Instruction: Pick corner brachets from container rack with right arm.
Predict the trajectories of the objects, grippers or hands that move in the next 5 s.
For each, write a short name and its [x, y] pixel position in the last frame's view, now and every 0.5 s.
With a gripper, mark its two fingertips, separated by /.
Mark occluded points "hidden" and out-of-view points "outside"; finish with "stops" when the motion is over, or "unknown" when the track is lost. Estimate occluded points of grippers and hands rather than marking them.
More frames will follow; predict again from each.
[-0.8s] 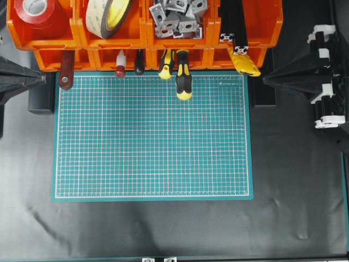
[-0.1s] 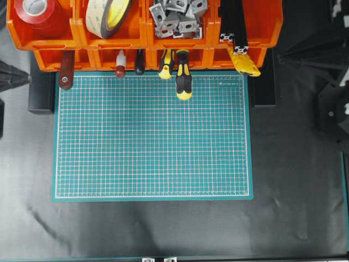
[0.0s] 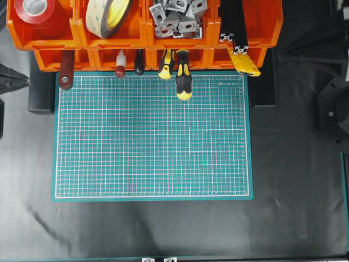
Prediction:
robot's left gripper: [23, 70]/[22, 75] [22, 76]/[21, 80] [21, 75]/[21, 80] [23, 83]/[22, 87] [20, 82]/[19, 87] [19, 82]/[18, 86] stops
robot's right gripper: [285, 56]/[285, 48] [278, 14]/[279, 7] outside [195, 6]/outside outside [179, 8]/outside [165, 11]/outside [167, 12]/outside [169, 9]/outside [167, 4]/outside outside

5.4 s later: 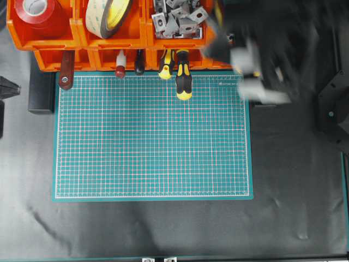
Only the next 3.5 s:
robot's right gripper: [204, 59]/[206, 22] [206, 154]/[204, 126] [161, 155]/[158, 131] [154, 157]/[151, 134] [150, 160]/[147, 138] [149, 169]/[144, 131] [149, 168]/[144, 130] [169, 169]/[164, 126]

